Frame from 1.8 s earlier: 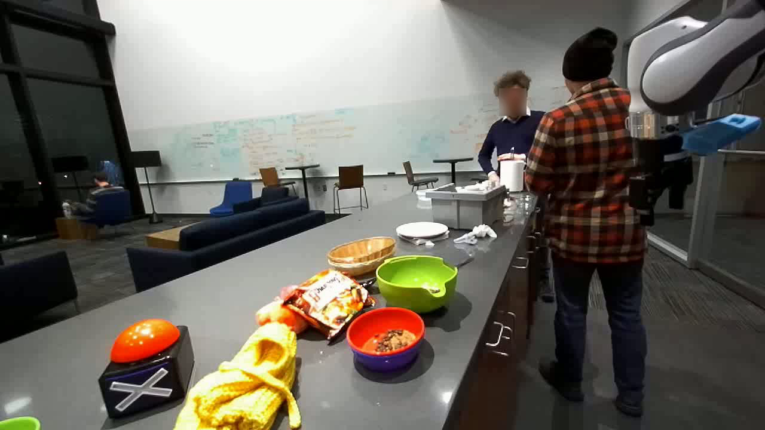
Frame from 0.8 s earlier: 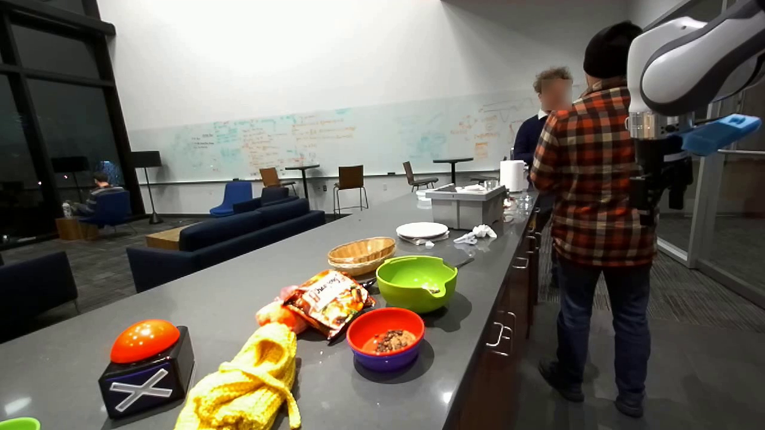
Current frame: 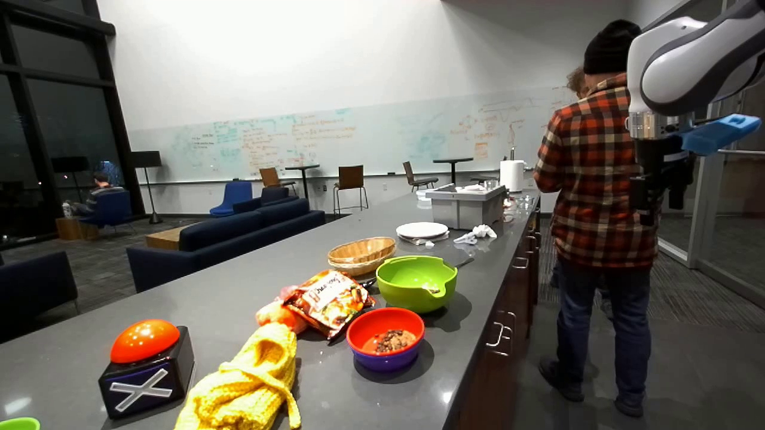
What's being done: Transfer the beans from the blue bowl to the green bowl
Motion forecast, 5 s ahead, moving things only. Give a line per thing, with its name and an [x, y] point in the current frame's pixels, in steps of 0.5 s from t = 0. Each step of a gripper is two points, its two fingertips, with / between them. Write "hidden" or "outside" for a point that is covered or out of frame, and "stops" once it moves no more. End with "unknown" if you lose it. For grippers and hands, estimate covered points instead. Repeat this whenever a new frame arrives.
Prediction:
gripper: [675, 209]/[649, 225] [675, 209]/[649, 225] [675, 209]/[649, 225] [675, 209]/[649, 225] [665, 210]/[639, 224] [613, 220]/[587, 227] [570, 251]/[546, 253] [534, 268]/[508, 266] [509, 282]/[482, 280] [490, 297]/[463, 297] [480, 310]/[456, 315]

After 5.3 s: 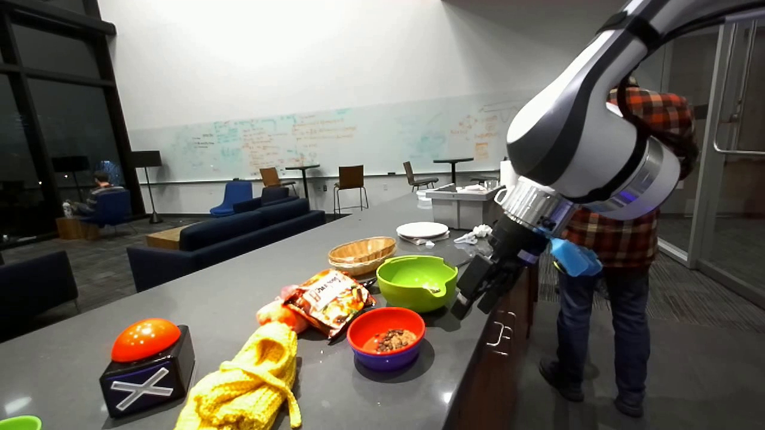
gripper: [481, 312]/[457, 318] [486, 328]/[461, 331] [469, 326]/[441, 325] [432, 318]/[401, 314] [428, 327]/[398, 328] [428, 324]/[399, 333] [426, 317]/[399, 330] [427, 314]/[398, 326] [430, 319]/[398, 330] stops

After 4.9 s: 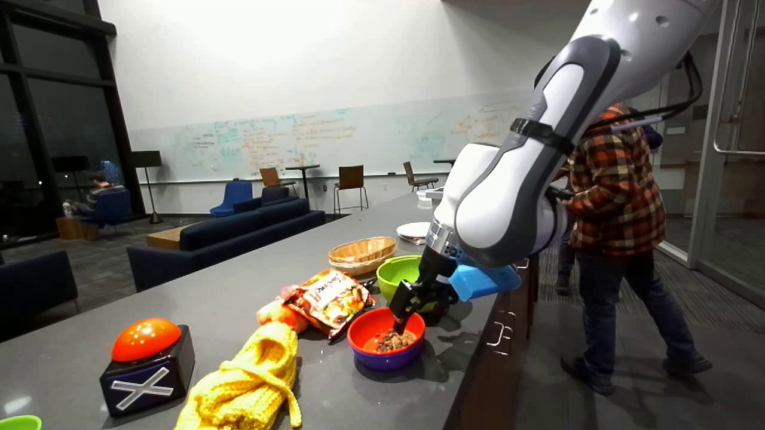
blue bowl with red interior: [386, 338] [386, 338] [386, 338] [383, 339] [378, 343] [375, 346] [364, 345] [346, 322] [329, 264] [340, 218] [376, 208]
brown beans: [391, 342] [391, 342] [391, 342] [388, 343] [383, 346] [380, 349] [369, 348] [350, 325] [332, 269] [342, 222] [378, 210]
gripper: [432, 322]/[399, 331] [427, 326]/[399, 333] [429, 332]/[400, 340] [420, 337]/[401, 342] [408, 335]/[404, 337] [404, 333]/[400, 334] [394, 334]/[390, 335] [376, 315]/[372, 316] [361, 260]/[357, 260] [367, 219]/[364, 218] [398, 207]/[395, 206]

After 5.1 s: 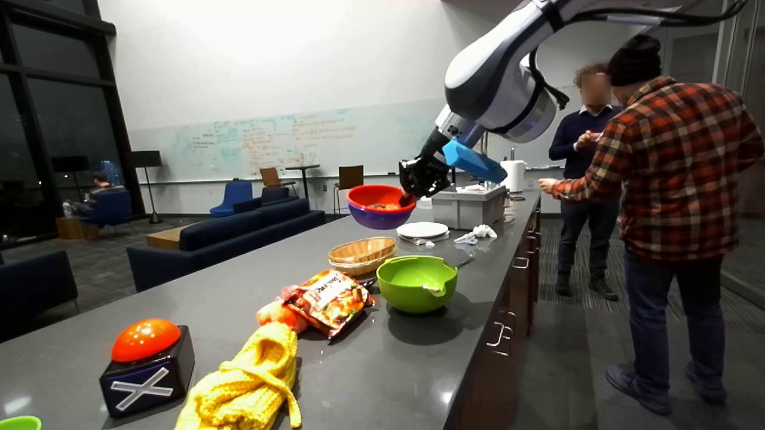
blue bowl with red interior: [381, 207] [399, 204] [397, 199] [395, 189] [406, 192] [418, 212] [420, 229] [417, 242] [415, 240] [414, 234] [412, 228]
brown beans: [382, 209] [400, 207] [398, 204] [399, 196] [409, 201] [421, 223] [422, 242] [418, 256] [416, 256] [416, 251] [414, 247]
gripper: [403, 207]/[400, 206] [422, 204]/[419, 204] [418, 201]/[415, 200] [412, 185]/[410, 184] [424, 186]/[422, 186] [435, 206]/[433, 206] [435, 238]/[433, 238] [430, 241]/[429, 241] [422, 231]/[420, 231] stops

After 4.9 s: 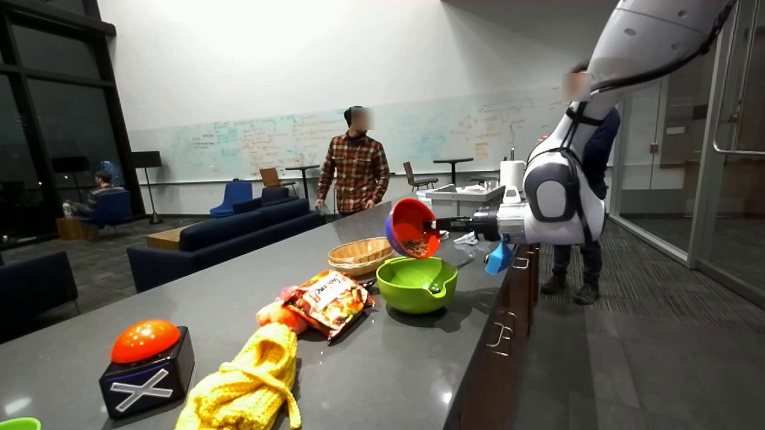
blue bowl with red interior: [412, 228] [408, 224] [403, 220] [402, 217] [401, 221] [399, 223] [399, 213] [398, 211] [401, 208] [402, 211] [402, 216]
brown beans: [415, 247] [410, 243] [406, 238] [404, 235] [404, 239] [403, 241] [404, 232] [405, 233] [407, 230] [409, 234] [410, 241]
gripper: [425, 226]/[423, 226] [416, 219]/[414, 219] [407, 214]/[405, 214] [413, 212]/[412, 212] [412, 218]/[411, 218] [409, 213]/[408, 214] [410, 198]/[409, 199] [407, 199]/[406, 200] [409, 193]/[408, 194] [411, 197]/[411, 198] [408, 200]/[407, 202]

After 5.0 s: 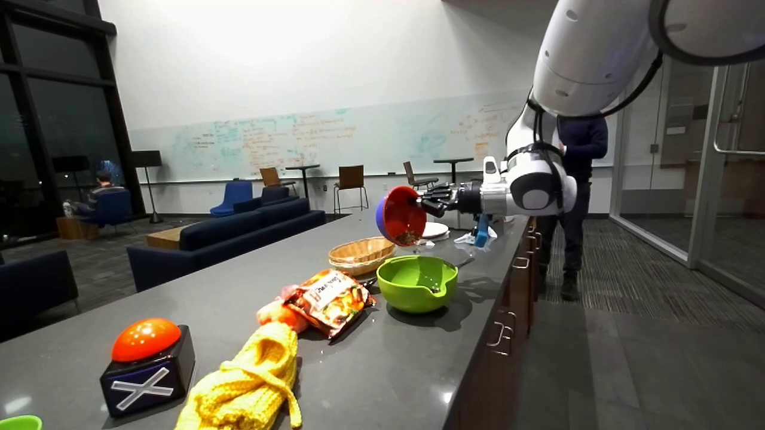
blue bowl with red interior: [402, 216] [396, 207] [397, 214] [398, 230] [400, 232] [402, 235] [408, 249] [414, 266] [416, 271] stops
brown beans: [410, 241] [407, 262] [412, 282] hidden hidden hidden hidden hidden hidden hidden hidden
gripper: [408, 200]/[407, 202] [401, 189]/[401, 191] [401, 194]/[400, 196] [399, 210]/[399, 213] [399, 210]/[399, 213] [399, 210]/[399, 213] [412, 247]/[412, 250] [413, 252]/[413, 255] [412, 252]/[412, 255] [415, 250]/[415, 266] [418, 243]/[419, 273]

